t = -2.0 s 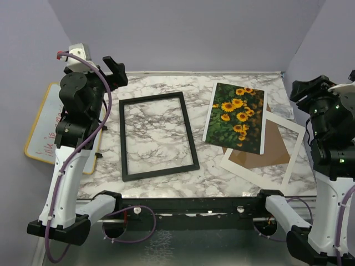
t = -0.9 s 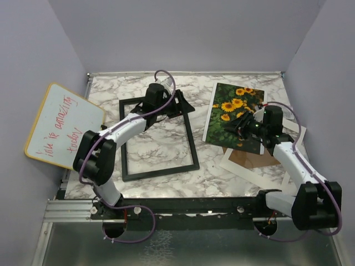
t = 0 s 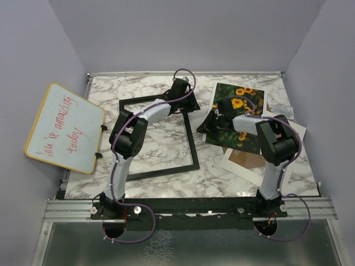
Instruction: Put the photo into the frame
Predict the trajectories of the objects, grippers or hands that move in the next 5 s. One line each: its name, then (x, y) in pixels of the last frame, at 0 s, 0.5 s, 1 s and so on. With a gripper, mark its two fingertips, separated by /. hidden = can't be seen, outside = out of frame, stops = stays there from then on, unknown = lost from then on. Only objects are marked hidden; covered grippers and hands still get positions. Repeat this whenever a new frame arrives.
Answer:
sunflower photo: (237, 117) (239, 117) (243, 115) (243, 115) (243, 115) (243, 115) (243, 115) (243, 115) (245, 113) (233, 103) (232, 107)
clear plastic sheet: (250, 129) (250, 129) (250, 129) (250, 129) (250, 129) (250, 129) (250, 129) (250, 129) (245, 125) (229, 113) (217, 108)
white mat border: (263, 147) (263, 147) (263, 147) (263, 147) (263, 147) (263, 147) (263, 147) (263, 147) (261, 146) (248, 141) (249, 143)
robot's left gripper: (193, 110)/(199, 108) (192, 115)/(200, 112) (196, 116)/(205, 113) (199, 115)/(209, 110) (201, 116)/(210, 112) (203, 117)/(210, 112) (208, 115)/(212, 108) (211, 113)/(211, 112) (213, 102)/(213, 102) (209, 89)/(209, 89) (202, 77)/(202, 77)
robot's right gripper: (198, 129)/(199, 131) (210, 133)/(214, 136) (216, 128)/(224, 131) (224, 121)/(238, 126) (221, 126)/(234, 132) (219, 125)/(231, 132) (219, 124)/(230, 131) (220, 125)/(229, 130) (228, 128)/(239, 134) (235, 126)/(248, 132) (238, 129)/(250, 135)

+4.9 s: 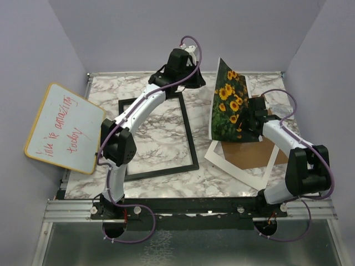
sunflower photo: (232, 106) (232, 112) (231, 114) stops
clear plastic sheet: (222, 110) (199, 101) (179, 87) (172, 74) (174, 62) (179, 56) (192, 49) (192, 52) (187, 61) (192, 77) (202, 93)
robot's left gripper: (204, 82)/(204, 82) (190, 61)/(190, 61) (171, 39)/(171, 39) (170, 26)/(170, 26) (176, 18)/(176, 18) (164, 3)/(164, 3) outside outside (132, 22)/(155, 18) (106, 62)/(130, 53) (109, 114)/(126, 105)
robot's right gripper: (238, 127)/(250, 133) (238, 132)/(250, 138) (232, 102)/(244, 108) (221, 72)/(233, 72) (219, 68)/(228, 65) (218, 66)/(221, 61) (219, 75)/(216, 62) (218, 78)/(218, 77) (214, 74)/(214, 74) (209, 81)/(209, 81) (209, 86)/(209, 86)

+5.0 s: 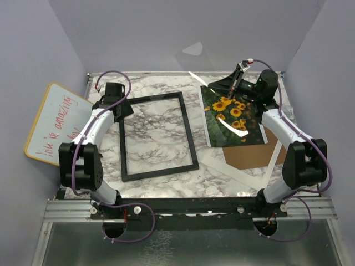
clear plastic sheet: (202, 93) (201, 94) (198, 100) (192, 111) (179, 120) (168, 124) (165, 126) (165, 126) (163, 126) stops
black picture frame: (156, 135) (156, 135) (160, 133) stops
white mat border: (248, 145) (248, 145) (251, 142) (253, 140) stops
robot's left gripper: (109, 121)/(127, 113) (116, 136)/(127, 132) (124, 136)/(129, 134) (125, 135)/(133, 130) (114, 124)/(126, 117) (110, 125)/(116, 121) (113, 127)/(118, 123) (117, 127)/(121, 124) (117, 127)/(120, 125) (113, 129)/(116, 127) (111, 129)/(114, 127)
robot's right gripper: (209, 85)/(209, 85) (209, 86)/(209, 86) (209, 90)/(209, 90) (204, 95)/(204, 96) (186, 100)/(186, 100) (180, 100)/(180, 100) (177, 103)/(177, 103) (177, 103)/(177, 103) (173, 103)/(173, 103) (171, 103)/(171, 103) (170, 106)/(170, 106)

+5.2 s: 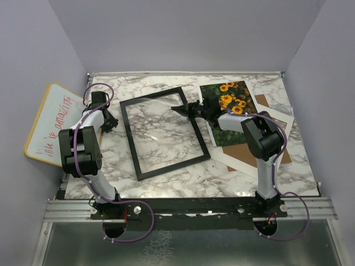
robot's right gripper: (172, 109)/(172, 109) (179, 113)/(179, 113) (177, 105)/(179, 113) (177, 112)/(178, 116) (178, 119)/(178, 119) (177, 110)/(177, 110) (174, 107)/(174, 107) (172, 109)/(172, 109) (172, 106)/(172, 106) (169, 106)/(169, 106) (169, 110)/(169, 110)

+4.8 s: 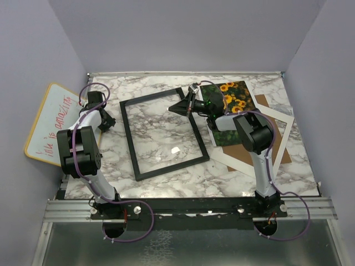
robot's right gripper: (169, 109)/(169, 109) (168, 112)/(168, 112) (169, 114)/(169, 114) (170, 118)/(170, 119) (170, 117)/(170, 118) (170, 118)/(172, 120) (170, 117)/(172, 119) (171, 116)/(173, 118) (171, 115)/(174, 118) (172, 115)/(177, 118) (172, 114)/(179, 117)

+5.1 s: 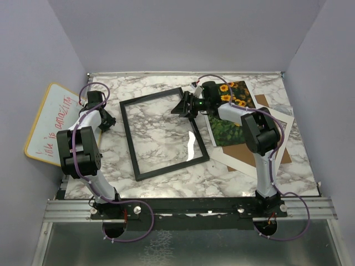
robot's left gripper: (109, 128)/(112, 125) (109, 128)/(112, 125) (115, 127)/(122, 120) (122, 129)/(128, 124) (123, 130)/(128, 125) (122, 130)/(129, 124) (120, 129)/(128, 122) (119, 130)/(128, 122) (119, 131)/(128, 123) (123, 129)/(131, 121) (123, 128)/(131, 121)
robot's right gripper: (172, 113)/(179, 116) (172, 113)/(178, 117) (171, 111)/(176, 115) (171, 113)/(177, 117) (173, 114)/(182, 118) (176, 113)/(186, 116) (181, 115)/(192, 117) (184, 114)/(195, 115) (183, 115)/(190, 116) (181, 119)/(187, 120) (175, 97)/(183, 98)

